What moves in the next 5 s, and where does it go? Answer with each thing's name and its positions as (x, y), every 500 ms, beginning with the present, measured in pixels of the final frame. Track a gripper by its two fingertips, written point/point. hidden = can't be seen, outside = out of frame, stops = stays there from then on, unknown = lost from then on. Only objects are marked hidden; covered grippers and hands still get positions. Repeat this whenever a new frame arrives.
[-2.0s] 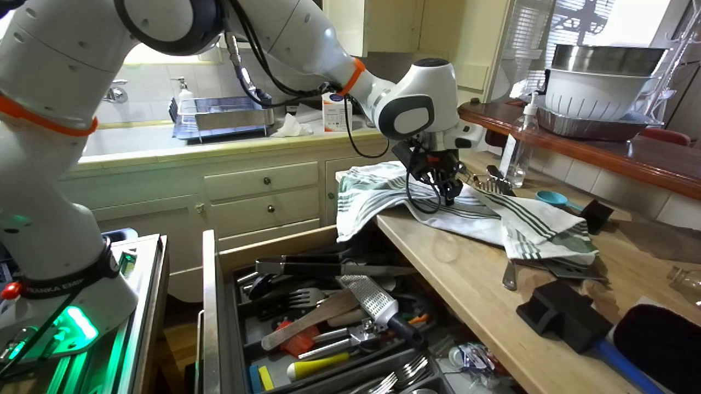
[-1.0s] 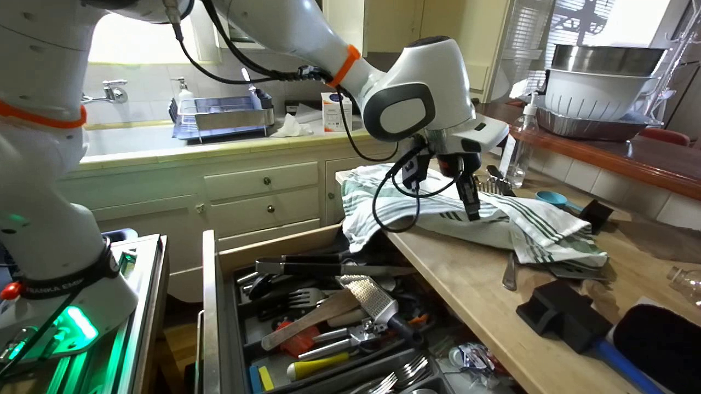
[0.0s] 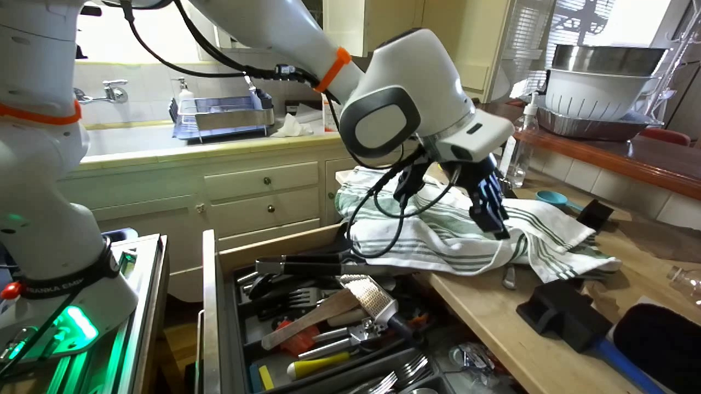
gripper: (503, 238)/(502, 222) (509, 179)/(501, 151) (515, 182)/(507, 154) (527, 197)/(526, 164) (546, 228)/(549, 194) (552, 242)/(555, 207) (552, 248)/(556, 214) (551, 251)/(555, 219) (553, 247)/(555, 233) (560, 237)/(560, 235) (568, 175)/(567, 172)

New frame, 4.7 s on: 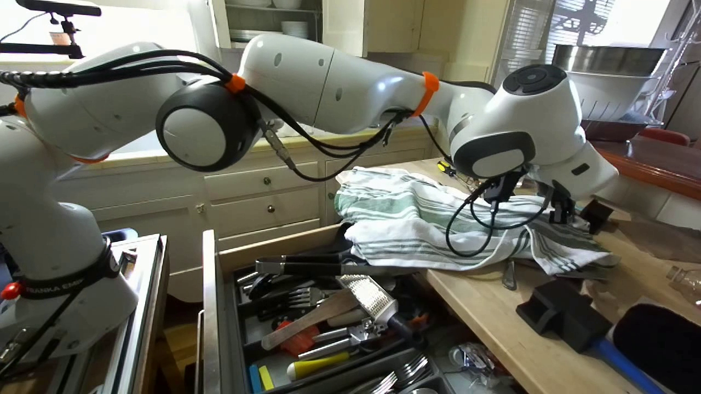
gripper: (568, 221)/(569, 218) (552, 140)/(552, 138) (540, 135)/(534, 117) (582, 176)/(564, 148) (570, 194)/(552, 165) (512, 240)/(511, 204) (502, 247)/(513, 209) (512, 244)/(526, 206) (519, 249)/(529, 225) (530, 240)/(531, 237) (545, 240)/(546, 239)

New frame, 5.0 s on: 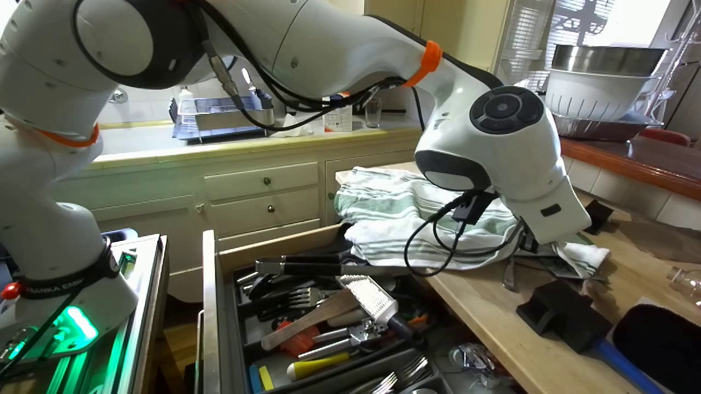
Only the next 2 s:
gripper: (545, 240)/(546, 239) (600, 277)/(601, 269) (603, 242)/(594, 211) (557, 176)/(530, 155) (454, 115)/(430, 108)

